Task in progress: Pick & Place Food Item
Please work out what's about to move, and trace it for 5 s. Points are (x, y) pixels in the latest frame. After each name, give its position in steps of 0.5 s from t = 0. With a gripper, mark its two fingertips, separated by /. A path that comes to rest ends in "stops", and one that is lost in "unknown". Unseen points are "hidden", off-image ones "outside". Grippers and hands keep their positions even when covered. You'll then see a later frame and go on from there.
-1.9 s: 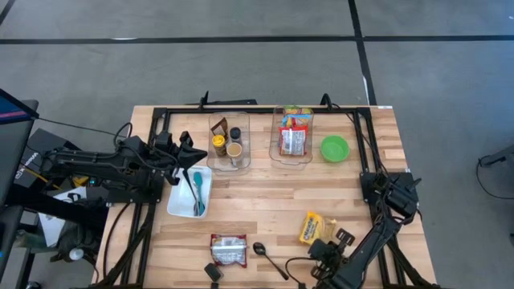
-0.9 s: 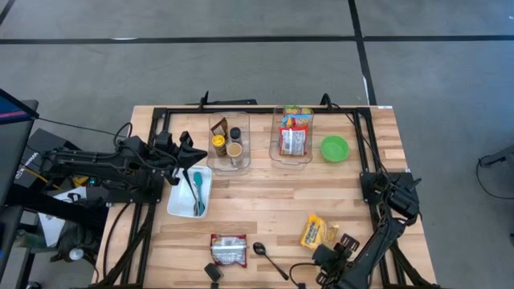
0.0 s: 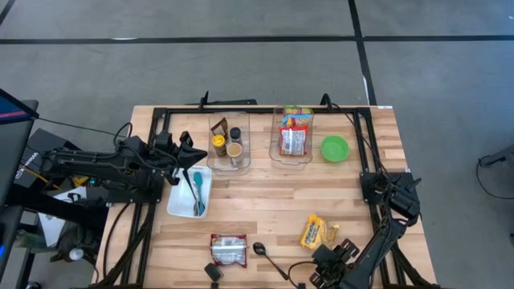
yellow snack bag: (320, 233) (320, 233) (321, 233) (321, 233) (321, 234) (322, 235) (313, 240) (298, 241) (286, 232) (283, 210) (280, 189)
robot's right gripper: (323, 260)/(332, 251) (322, 258)/(329, 251) (327, 254)/(332, 250) (328, 255)/(333, 252) (330, 254)/(331, 253) (332, 251)/(332, 251) (324, 247)/(324, 247) (309, 243)/(309, 243) (292, 233)/(292, 233) (283, 213)/(283, 213) (278, 186)/(278, 186)

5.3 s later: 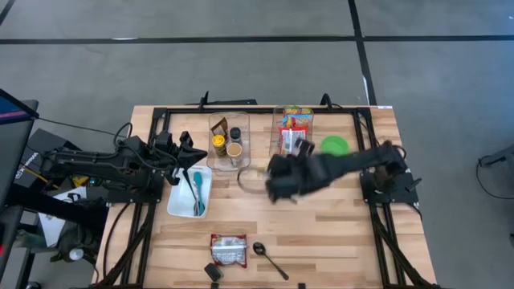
yellow snack bag: (278, 176) (286, 144) (285, 151) (290, 152) (289, 149) (291, 148) (292, 147) (293, 149) stops
robot's right gripper: (283, 160)/(283, 160) (297, 128)/(297, 128) (290, 145)/(290, 145) (295, 145)/(295, 145) (296, 142)/(296, 142) (299, 132)/(299, 132) (299, 133)/(299, 133) (301, 137)/(301, 137) (300, 138)/(303, 135) (301, 130)/(303, 126) (297, 117)/(300, 113)

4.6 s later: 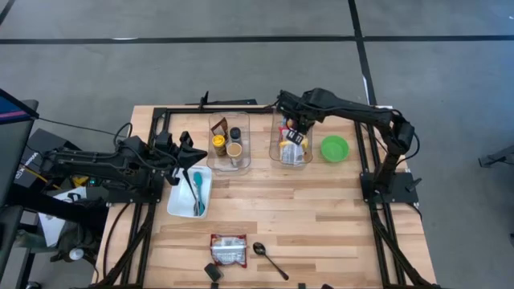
robot's right gripper: (301, 126)/(303, 122) (294, 118)/(297, 114) (275, 129)/(275, 129) (256, 153)/(256, 153) (255, 161)/(255, 161) (262, 186)/(262, 186) (267, 195)/(267, 195) (290, 204)/(290, 204) (302, 214)/(302, 214) stops

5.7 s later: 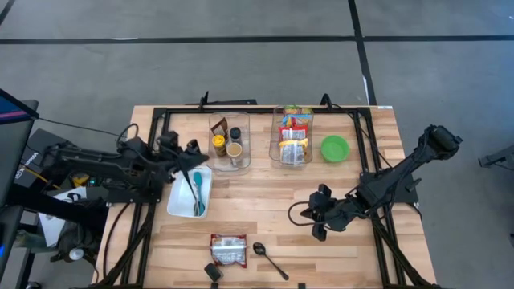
robot's left gripper: (209, 158)/(208, 159) (229, 203)/(229, 203) (229, 225)/(229, 225) (230, 230)/(230, 230) (235, 254)/(235, 254) (218, 245)/(218, 245) (212, 250)/(212, 250) (221, 249)/(221, 249) (216, 242)/(216, 242) (209, 242)/(209, 242) (210, 240)/(210, 241)

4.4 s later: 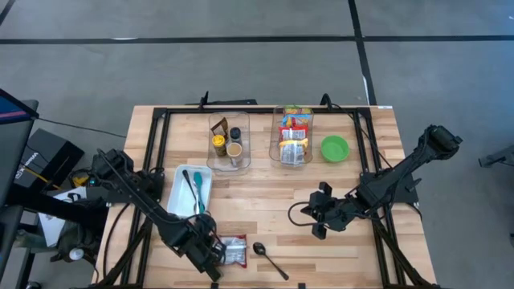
robot's left gripper: (211, 244)/(211, 244) (210, 241)/(210, 241) (209, 237)/(214, 240) (211, 238)/(217, 240) (211, 239)/(216, 241) (210, 239)/(215, 242) (207, 241)/(213, 244) (211, 244)/(216, 246) (212, 246)/(218, 248) (217, 245)/(217, 245) (221, 238)/(221, 238)

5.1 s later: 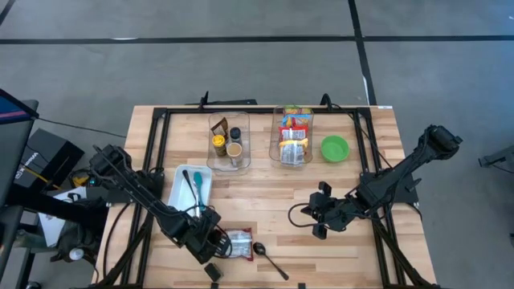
dark red and silver snack bag: (235, 244) (233, 217) (243, 233) (232, 217) stops
robot's left gripper: (223, 236)/(223, 236) (229, 219)/(229, 219) (240, 222)/(240, 222) (245, 211)/(245, 211) (236, 232)/(236, 232) (240, 242)/(240, 242) (238, 245)/(238, 245) (242, 247)/(242, 247) (231, 227)/(231, 227) (223, 234)/(223, 234) (223, 235)/(223, 235)

